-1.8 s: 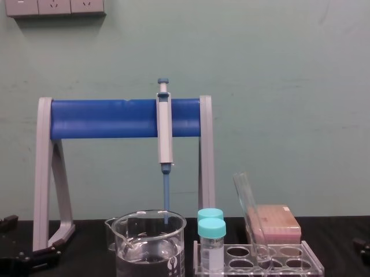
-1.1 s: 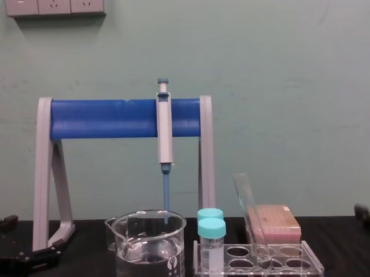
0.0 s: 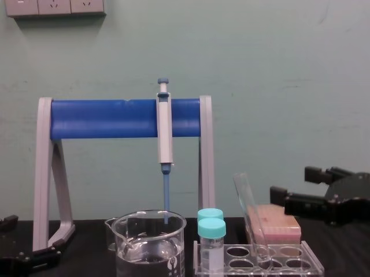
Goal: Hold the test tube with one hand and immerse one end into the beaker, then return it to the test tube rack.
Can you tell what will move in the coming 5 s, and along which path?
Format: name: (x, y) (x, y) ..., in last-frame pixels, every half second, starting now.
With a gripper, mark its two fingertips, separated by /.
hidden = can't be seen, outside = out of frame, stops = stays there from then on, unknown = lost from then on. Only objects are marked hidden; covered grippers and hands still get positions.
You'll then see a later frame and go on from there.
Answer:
glass test tube: (256, 234) (256, 234) (256, 234) (256, 234) (256, 234) (257, 234) (258, 233) (260, 233) (260, 231) (264, 225) (270, 214)
right gripper: (272, 195)/(307, 174) (251, 211)/(283, 188) (236, 217)/(267, 194) (234, 220)/(265, 196) (231, 223)/(262, 199) (232, 223)/(259, 201) (237, 219)/(256, 205) (242, 215)/(252, 208) (243, 212)/(253, 205) (248, 204)/(258, 198) (254, 193)/(265, 187)

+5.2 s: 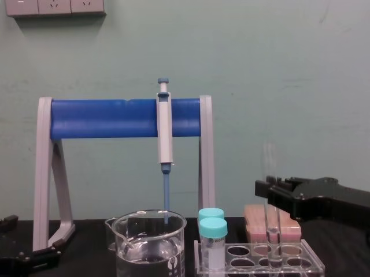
glass test tube: (273, 209) (268, 163) (283, 130) (287, 136) (286, 140) (284, 144) (247, 113) (168, 101) (156, 149) (148, 178) (146, 193)
right gripper: (257, 188)/(268, 183) (257, 137)/(269, 133) (272, 103)/(286, 100) (275, 109)/(288, 107) (274, 114)/(288, 111) (272, 117)/(286, 114) (238, 87)/(251, 84) (157, 72)/(171, 69) (143, 124)/(157, 120) (136, 151)/(149, 148) (132, 168)/(144, 163)

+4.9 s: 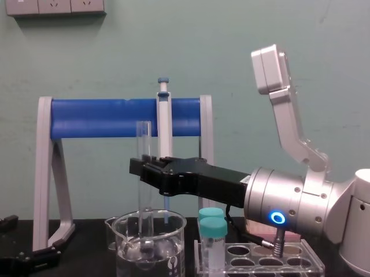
glass test tube: (146, 192) (148, 199) (149, 203) stops
right gripper: (132, 166)/(144, 162) (134, 173)/(146, 168) (136, 177)/(148, 173) stops

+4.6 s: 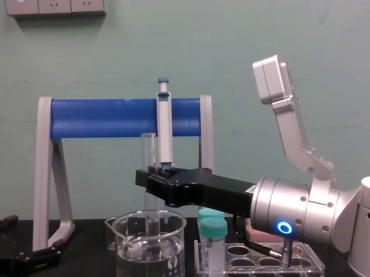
glass test tube: (151, 203) (152, 203) (152, 204) (152, 204) (151, 165) (201, 159) (250, 152) (289, 155) (281, 182) (272, 191) (268, 198)
right gripper: (138, 178)/(150, 173) (138, 178)/(150, 173) (138, 178)/(150, 174) (138, 178)/(150, 174) (138, 134)/(151, 132) (188, 130)/(201, 127) (237, 125)/(250, 122) (276, 128)/(290, 125) (269, 153)/(282, 150) (260, 163)/(272, 159) (255, 169)/(267, 165)

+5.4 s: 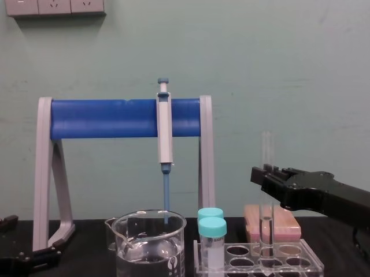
glass test tube: (267, 204) (268, 210) (266, 215) (265, 219) (265, 222) (265, 225) (267, 229) (264, 230) (262, 230) (261, 231) (260, 232)
right gripper: (253, 175)/(265, 171) (253, 184)/(265, 179) (251, 190)/(263, 186) (250, 195)/(262, 191) (251, 199)/(262, 194) (250, 202)/(262, 197) (252, 208)/(264, 203) (250, 208)/(262, 203) (247, 204)/(265, 198) (247, 187)/(275, 177) (257, 168)/(294, 156)

